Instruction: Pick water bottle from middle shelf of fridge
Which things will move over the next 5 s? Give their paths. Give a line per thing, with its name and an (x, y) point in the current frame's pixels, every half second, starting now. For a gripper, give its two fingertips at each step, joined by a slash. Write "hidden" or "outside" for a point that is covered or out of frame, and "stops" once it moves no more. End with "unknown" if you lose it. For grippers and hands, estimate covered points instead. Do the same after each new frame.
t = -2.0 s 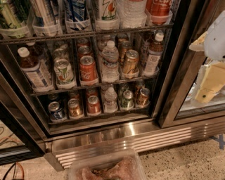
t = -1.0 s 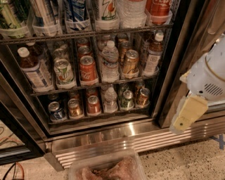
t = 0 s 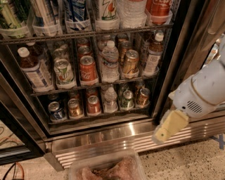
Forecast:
robot gripper: (156, 141)/(169, 96) (136, 134)/(161, 100) (130, 130)/(156, 100) (119, 125)/(148, 97) (109, 114)/(139, 92) (106, 111)/(137, 90) (102, 107)/(134, 88) (100, 99)/(131, 83) (97, 92)/(128, 78) (96, 86)/(126, 73) (99, 82)/(129, 71)

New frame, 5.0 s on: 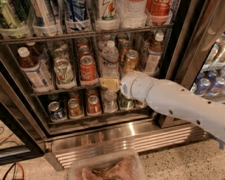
robot gripper: (99, 82)/(129, 71) (100, 78)/(128, 69) (99, 73)/(126, 64) (97, 68)/(125, 59) (97, 66)/(124, 57) (97, 62)/(121, 54) (99, 60)/(119, 56) (100, 60)/(119, 56) stops

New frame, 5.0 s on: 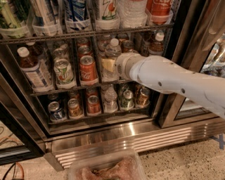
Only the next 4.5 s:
clear plastic water bottle: (112, 61) (112, 61) (112, 61) (112, 60) (112, 60) (112, 61) (112, 62) (112, 67) (110, 79) (108, 92)
robot gripper: (101, 61)/(119, 57) (102, 61)/(119, 57) (102, 61)/(119, 57) (101, 61)/(119, 57) (101, 61)/(119, 57) (101, 62)/(119, 58) (102, 63)/(120, 59) (101, 67)/(119, 63) (99, 79)/(118, 74) (97, 91)/(117, 86)

